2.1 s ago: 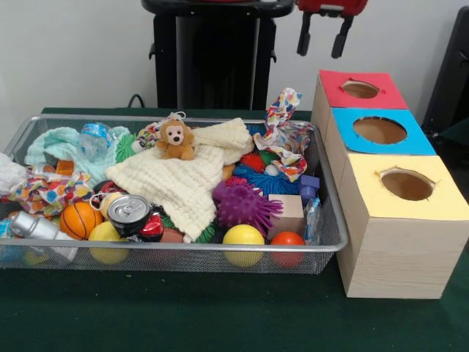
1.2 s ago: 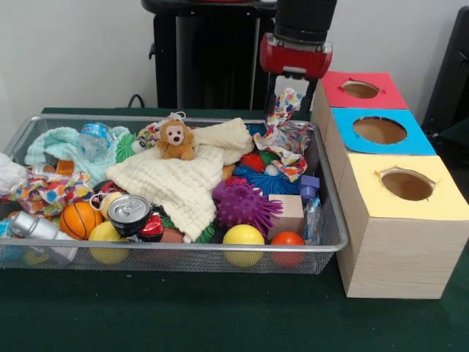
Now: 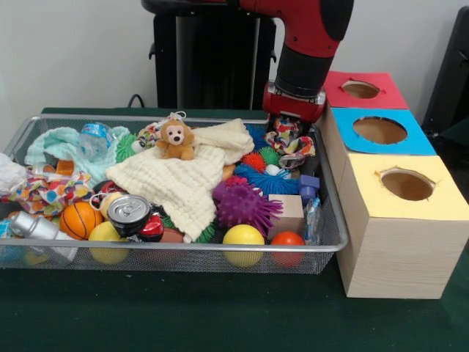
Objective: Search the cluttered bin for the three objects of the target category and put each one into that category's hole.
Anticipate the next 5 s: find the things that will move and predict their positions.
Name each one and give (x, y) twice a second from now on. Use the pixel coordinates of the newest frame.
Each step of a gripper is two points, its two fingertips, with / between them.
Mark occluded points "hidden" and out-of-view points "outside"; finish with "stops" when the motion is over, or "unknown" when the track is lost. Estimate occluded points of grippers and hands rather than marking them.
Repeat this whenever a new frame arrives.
crumpled polka-dot paper: (291, 142) (291, 142) (294, 137) (294, 134) (291, 133) (287, 134) (279, 136) (280, 140) (282, 143) (285, 138) (301, 115)
gripper: (289, 153)/(268, 148) (290, 152)/(269, 147) (300, 137)/(277, 132) (312, 126)/(288, 121) (309, 128)/(286, 124) (303, 131)/(281, 126) (280, 144)/(258, 138) (267, 153)/(260, 151) (265, 154)/(258, 152) (273, 143)/(266, 141) (291, 117)/(284, 115)

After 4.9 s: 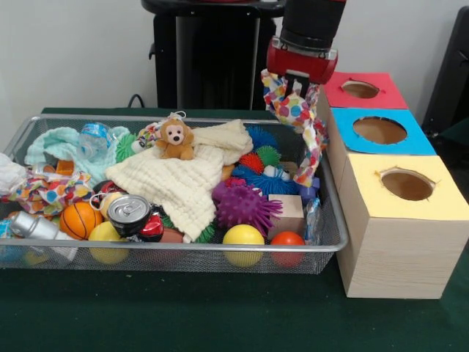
crumpled polka-dot paper: (299, 117) (317, 113) (346, 117) (382, 119) (430, 126) (426, 169) (428, 193) (429, 195) (428, 192) (426, 182) (423, 184)
gripper: (290, 120)/(282, 118) (304, 109)/(296, 107) (336, 109)/(327, 108) (376, 109)/(366, 108) (422, 115)/(412, 115) (410, 173)/(399, 172) (406, 196)/(396, 195) (405, 200)/(395, 199) (404, 193)/(394, 192) (405, 172)/(395, 170) (414, 168)/(382, 162)

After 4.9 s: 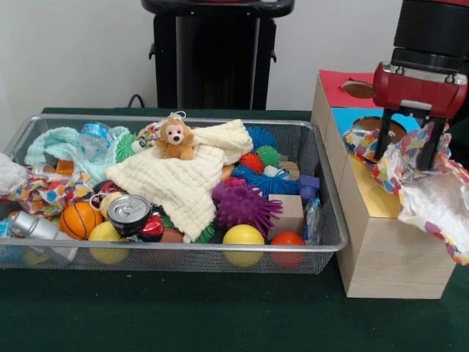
gripper: (412, 167)/(383, 162) (414, 168)/(382, 162) (415, 162)/(383, 157) (420, 145)/(388, 140) (428, 132)/(394, 127) (437, 126)/(402, 120) (440, 125)/(405, 120) (440, 125)/(405, 120) (418, 121)/(418, 121) (430, 124)/(430, 124) (422, 145)/(422, 145)

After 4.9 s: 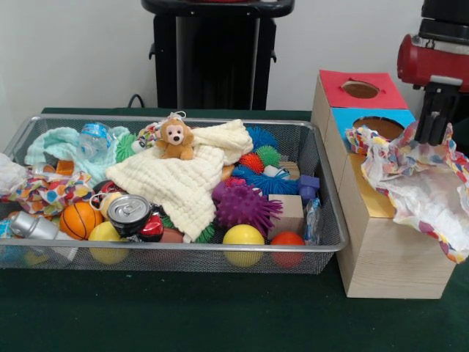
crumpled polka-dot paper: (423, 182) (423, 182) (423, 182) (421, 185) (418, 188) (413, 187) (411, 185) (412, 183) (412, 180) (411, 175) (411, 172)
gripper: (425, 140)/(425, 140) (416, 149)/(416, 149) (414, 151)/(414, 151) (394, 171)/(394, 171) (392, 183)/(392, 183) (388, 208)/(388, 208) (391, 226)/(391, 226) (391, 225)/(391, 225) (398, 196)/(398, 196) (403, 173)/(403, 173) (422, 153)/(422, 153)

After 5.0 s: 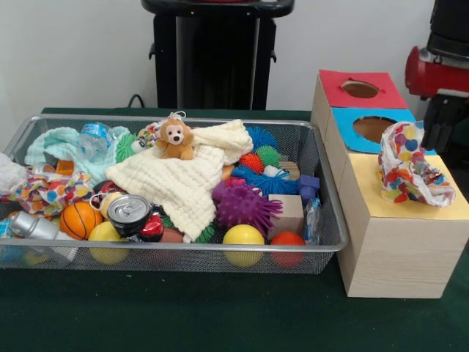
gripper: (426, 151)/(426, 151) (453, 145)/(453, 145) outside (452, 194)/(452, 194) (432, 202)/(432, 202) (442, 201)/(442, 201) (438, 208)/(438, 208) (423, 214)/(423, 214) (414, 207)/(414, 207) (401, 202)/(401, 202) (390, 200)/(390, 200)

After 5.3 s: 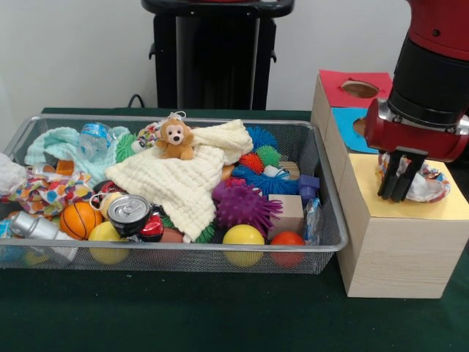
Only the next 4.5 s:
crumpled polka-dot paper: (411, 175) (411, 175) (411, 172) (410, 171) (411, 172) (414, 173) (416, 183) (414, 191) (413, 188) (410, 184)
gripper: (387, 199)/(387, 199) (389, 200)/(389, 200) (390, 187)/(390, 187) (381, 180)/(381, 180) (387, 180)/(387, 180) (396, 174)/(396, 174) (413, 200)/(413, 200) (398, 231)/(398, 231) (394, 223)/(394, 223) (399, 178)/(399, 178)

